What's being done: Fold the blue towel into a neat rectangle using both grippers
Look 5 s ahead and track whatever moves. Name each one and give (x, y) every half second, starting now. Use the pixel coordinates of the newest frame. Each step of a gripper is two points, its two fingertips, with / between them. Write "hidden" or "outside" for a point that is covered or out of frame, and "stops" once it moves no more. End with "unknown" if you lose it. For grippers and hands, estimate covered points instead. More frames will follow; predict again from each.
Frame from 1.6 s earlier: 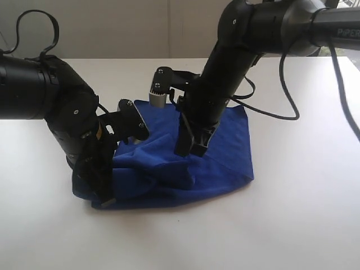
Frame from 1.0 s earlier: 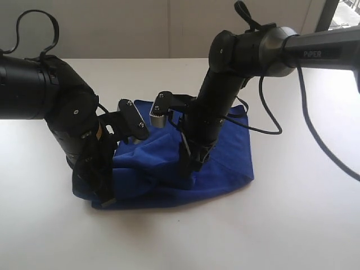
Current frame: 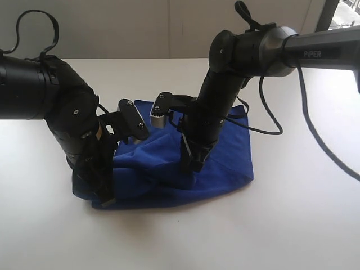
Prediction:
blue towel: (174, 157) (174, 157) (174, 157) (174, 157) (174, 157) (176, 150) (180, 140) (208, 146) (201, 156) (187, 151) (199, 161)
robot's left gripper: (101, 172)/(103, 174) (101, 172)/(103, 174) (102, 173)/(103, 175) (102, 173)/(103, 175) (110, 152)/(112, 154) (99, 99)/(101, 101) (85, 45)/(88, 48) (114, 59)/(117, 63) (85, 55)/(88, 58) (75, 40)/(79, 43) (106, 57)/(109, 60)
robot's right gripper: (183, 172)/(183, 171) (183, 172)/(183, 172) (183, 172)/(183, 172) (182, 171)/(182, 170) (187, 150)/(187, 149) (212, 105)/(212, 104) (290, 66)/(290, 65) outside (324, 100)/(325, 98) (305, 93)/(306, 92) (308, 89)/(309, 88)

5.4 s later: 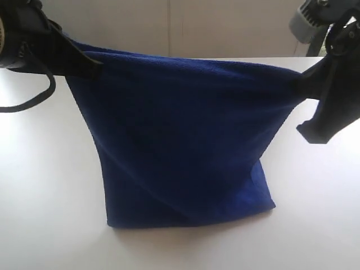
blue towel: (183, 134) (196, 134) (225, 137) (202, 136) (201, 148) (200, 155) (195, 155) (189, 153) (186, 153) (183, 149) (186, 149)
robot's left gripper: (60, 36)/(64, 37) (95, 55)/(98, 56) (104, 60)/(108, 61) (82, 46)/(86, 47) (73, 60)/(77, 61) (81, 58)/(85, 60) (87, 63)/(91, 64) (92, 63)/(95, 64) (100, 64)/(103, 65) (101, 64)/(104, 65) (113, 67)/(116, 67)
robot's right gripper: (300, 86)/(301, 85) (305, 78)/(306, 77) outside (323, 104)/(324, 103) (324, 99)/(325, 98) (355, 93)/(356, 92) (304, 98)/(305, 97) (288, 93)/(289, 92) (278, 85)/(279, 85) (262, 84)/(262, 84) (259, 78)/(259, 77)

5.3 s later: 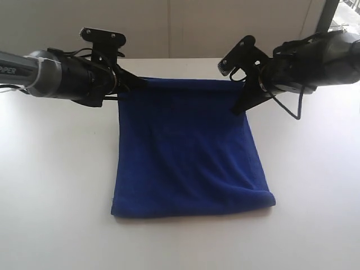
blue towel: (187, 151) (187, 153) (186, 155) (186, 157) (186, 157) (186, 157) (187, 160) (189, 163) stops
robot's left gripper: (117, 76)/(119, 76) (113, 87)/(124, 87) (81, 69)/(125, 71) (75, 76)/(95, 78) (103, 153)/(105, 153) (120, 164)/(122, 165) (121, 164)/(123, 164) (118, 166)/(120, 166) (119, 162)/(121, 163) (103, 155)/(105, 155) (101, 155)/(103, 155)
robot's right gripper: (251, 90)/(252, 90) (244, 106)/(252, 99) (261, 86)/(285, 72) (290, 69)/(292, 68) (271, 165)/(289, 162) (254, 196)/(277, 195) (268, 209)/(270, 209) (262, 218)/(281, 214) (248, 155)/(265, 152) (246, 163)/(260, 161) (243, 161)/(263, 158)

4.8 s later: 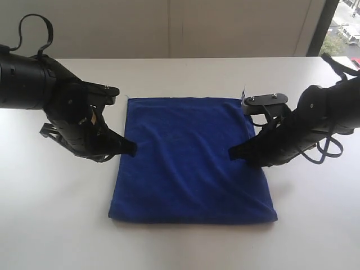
blue towel: (190, 163) (190, 163) (190, 163) (190, 163) (190, 163) (187, 162) (186, 170) (187, 176) (188, 177) (187, 172) (184, 160)
robot's left gripper: (102, 155)/(104, 156) (99, 141)/(101, 142) (105, 166)/(107, 168) (107, 172)/(111, 184) (116, 183)/(124, 220) (124, 203)/(125, 211) (104, 203)/(105, 208) (113, 207)/(115, 213) (120, 215)/(121, 222) (124, 206)/(127, 216) (123, 165)/(125, 169)
robot's right gripper: (248, 163)/(258, 162) (247, 143)/(266, 140) (267, 154)/(268, 154) (253, 216)/(263, 178) (253, 232)/(259, 194) (259, 220)/(260, 218) (269, 206)/(269, 204) (277, 205)/(277, 204) (270, 220)/(270, 218) (255, 195)/(255, 194) (245, 154)/(245, 153)

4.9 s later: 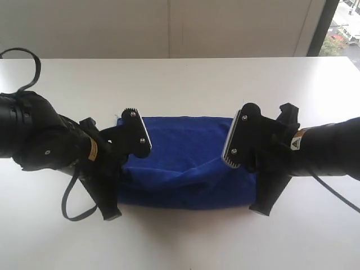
blue towel: (184, 163) (181, 146) (180, 136) (182, 139) (182, 140) (182, 140) (182, 139) (182, 139) (182, 139) (183, 143) (187, 144)
robot's left gripper: (121, 174)/(123, 179) (123, 131)/(126, 135) (127, 102)/(130, 105) (130, 107)/(141, 116) (109, 103)/(117, 107) (126, 134)/(128, 135) (121, 148)/(123, 148) (120, 149)/(122, 150) (122, 131)/(123, 131) (126, 158)/(128, 159) (135, 119)/(137, 120)
robot's right gripper: (244, 161)/(244, 160) (240, 129)/(240, 128) (242, 113)/(243, 111) (235, 118)/(244, 105) (242, 104)/(244, 103) (233, 141)/(233, 141) (229, 141)/(229, 141) (240, 134)/(241, 134) (226, 141)/(226, 141) (237, 165)/(237, 165) (238, 156)/(239, 156)

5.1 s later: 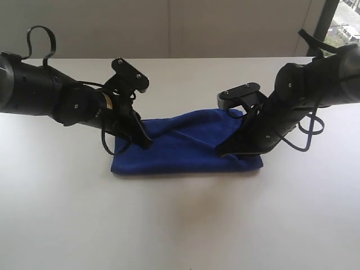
robot's left gripper: (136, 121)/(144, 126) (140, 127)/(151, 137) (138, 97)/(139, 97) (123, 111)/(142, 122) (130, 126)/(135, 129) (140, 112)/(143, 113) (130, 101)/(155, 113) (127, 110)/(128, 111) (140, 117)/(142, 118) (148, 127)/(150, 128) (153, 132)/(155, 133)
robot's right gripper: (238, 156)/(238, 156) (238, 156)/(238, 156) (238, 156)/(239, 156) (238, 156)/(239, 156) (238, 156)/(238, 156) (238, 156)/(238, 156) (238, 156)/(239, 156) (228, 138)/(228, 138) (195, 154)/(195, 154) (199, 169)/(199, 169) (200, 170)/(200, 170)

